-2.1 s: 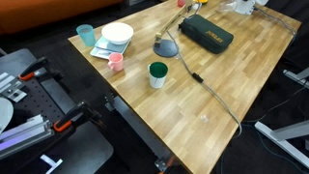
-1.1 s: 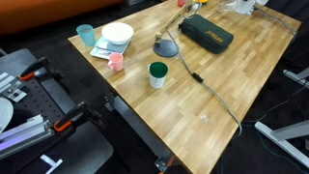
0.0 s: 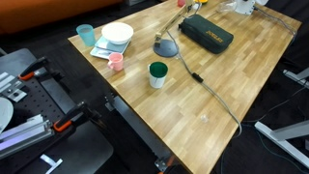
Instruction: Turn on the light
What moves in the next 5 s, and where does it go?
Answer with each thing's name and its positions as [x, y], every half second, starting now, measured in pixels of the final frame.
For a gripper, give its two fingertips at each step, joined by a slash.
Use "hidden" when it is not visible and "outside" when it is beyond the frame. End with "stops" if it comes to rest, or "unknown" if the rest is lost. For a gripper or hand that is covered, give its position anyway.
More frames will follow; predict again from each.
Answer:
gripper: outside outside outside [193, 11]/outside [199, 12]/[173, 0] [200, 14]/[175, 2] [217, 30]/[195, 17] [218, 33]/[197, 20] [220, 32]/[199, 20] [226, 41]/[206, 30] [224, 45]/[205, 34]

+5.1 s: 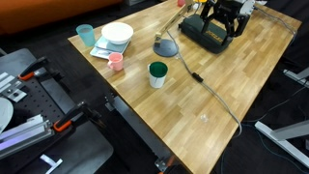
gripper: [224, 45]/[205, 34] [223, 48]/[205, 37] [219, 57]/[202, 46] [217, 63]/[201, 52] [216, 64]/[199, 53] [213, 69]/[199, 59] [205, 72]/[200, 68] [200, 71]/[200, 71] stops

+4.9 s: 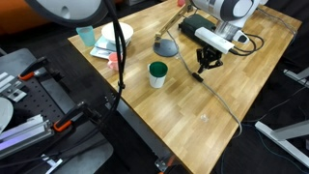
gripper: [200, 73]/[200, 73] [200, 72]/[200, 72] [199, 75]/[198, 75] [199, 77]/[199, 76] [199, 76]/[199, 76] [198, 76]/[198, 75] [197, 76]/[197, 76] [200, 75]/[200, 75] [211, 66]/[211, 66] [220, 60]/[220, 60] [224, 60]/[219, 57]

